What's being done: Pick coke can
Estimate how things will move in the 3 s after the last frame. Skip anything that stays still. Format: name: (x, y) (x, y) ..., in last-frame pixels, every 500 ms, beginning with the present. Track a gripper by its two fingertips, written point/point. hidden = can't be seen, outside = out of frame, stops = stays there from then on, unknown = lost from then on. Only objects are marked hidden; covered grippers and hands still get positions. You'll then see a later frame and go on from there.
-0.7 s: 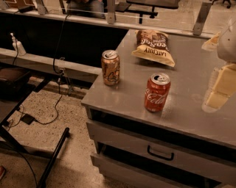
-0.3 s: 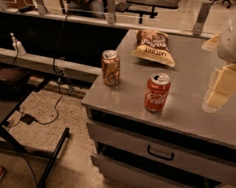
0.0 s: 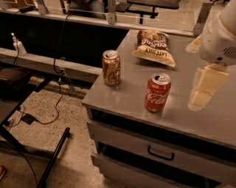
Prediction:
red Coca-Cola can: (157, 93) (157, 93) (157, 93) (157, 93) (157, 94) (158, 90) (163, 77)
robot gripper: (194, 108)/(188, 50) (173, 108)/(166, 54) (162, 111)/(154, 60) (155, 112)/(149, 70) (152, 105)/(148, 77) (152, 96)/(149, 76) (156, 83)/(154, 64)

